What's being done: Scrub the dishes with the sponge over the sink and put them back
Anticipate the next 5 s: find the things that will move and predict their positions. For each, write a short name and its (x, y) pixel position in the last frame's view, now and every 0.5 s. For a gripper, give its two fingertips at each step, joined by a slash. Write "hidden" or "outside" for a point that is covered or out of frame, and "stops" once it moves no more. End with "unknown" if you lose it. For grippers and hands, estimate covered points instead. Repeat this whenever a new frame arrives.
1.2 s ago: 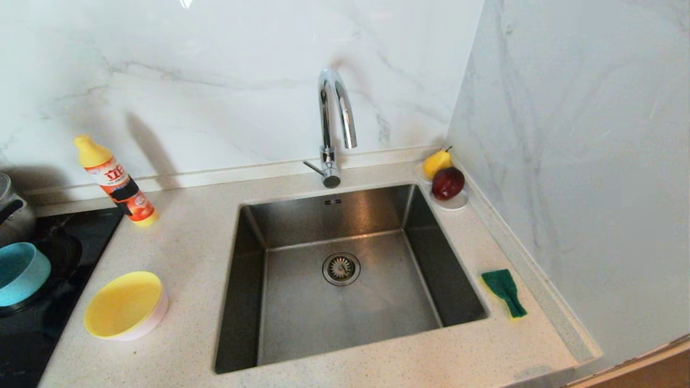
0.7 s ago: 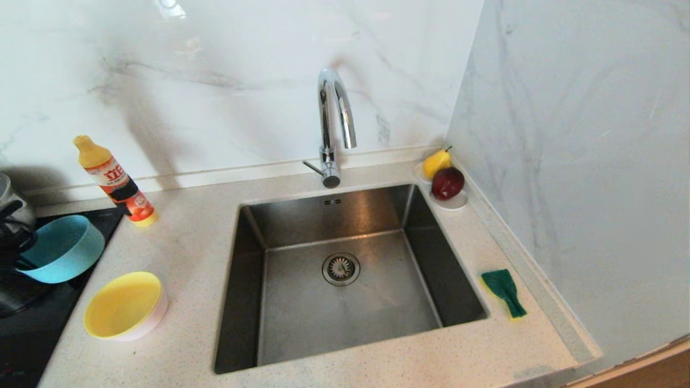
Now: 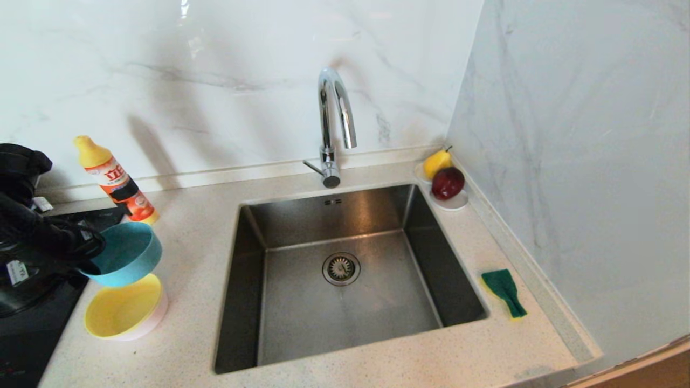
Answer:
blue bowl: (121, 254) (127, 258) (128, 261) (120, 264) (118, 279) (114, 288) (109, 292) (107, 296) (114, 298) (121, 300) (123, 301)
robot's left gripper: (93, 274)/(94, 273) (101, 281)/(103, 280) (103, 286)/(104, 285) (92, 278)/(93, 277) (88, 305)/(90, 304) (89, 308)/(91, 308) (80, 315)/(82, 314) (68, 323)/(80, 317) (50, 328)/(97, 300) (38, 310)/(98, 272) (68, 209)/(73, 207)

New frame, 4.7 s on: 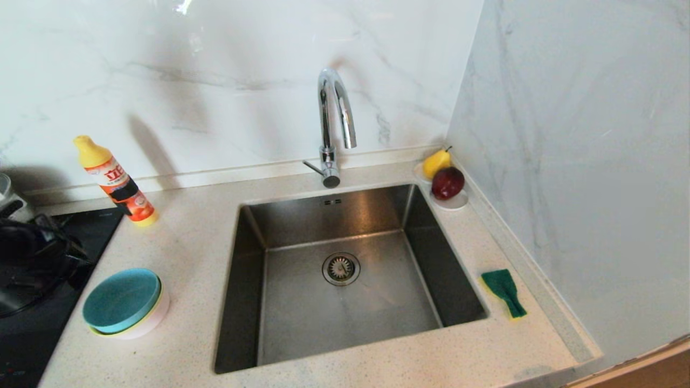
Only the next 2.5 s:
robot's left gripper: (37, 284)/(83, 256) (102, 179)/(103, 179) (128, 122)/(129, 122) (7, 208)/(8, 208) outside outside

